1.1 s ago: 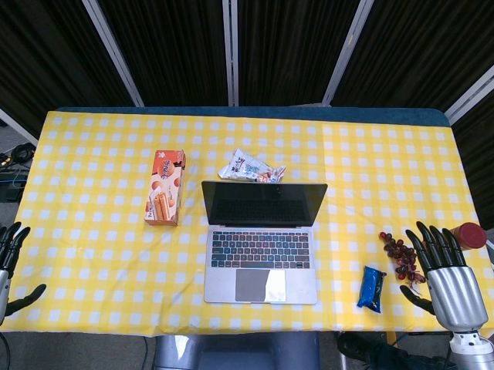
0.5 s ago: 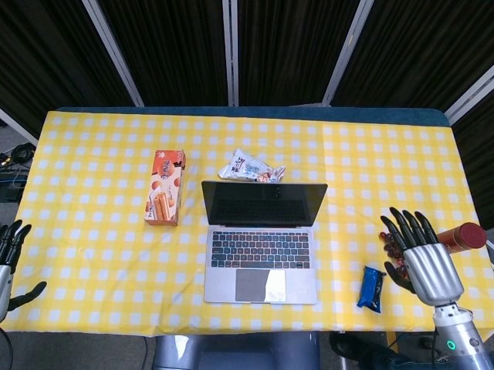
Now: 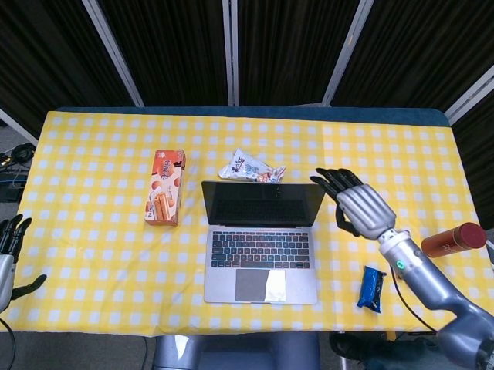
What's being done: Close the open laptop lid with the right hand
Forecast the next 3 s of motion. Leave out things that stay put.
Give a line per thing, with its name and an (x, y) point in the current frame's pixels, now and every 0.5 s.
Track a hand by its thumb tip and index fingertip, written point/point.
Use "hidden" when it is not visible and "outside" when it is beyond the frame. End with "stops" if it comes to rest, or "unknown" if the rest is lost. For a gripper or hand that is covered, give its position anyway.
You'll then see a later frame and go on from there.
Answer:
silver laptop: (262, 241) (262, 241) (262, 244) (261, 255) (260, 264) stops
right robot hand: (339, 224)/(311, 178) (300, 203)/(274, 166) (292, 212)/(268, 184) (295, 231)/(268, 207) (299, 270)/(271, 250) (297, 290)/(273, 276) (300, 295)/(278, 284)

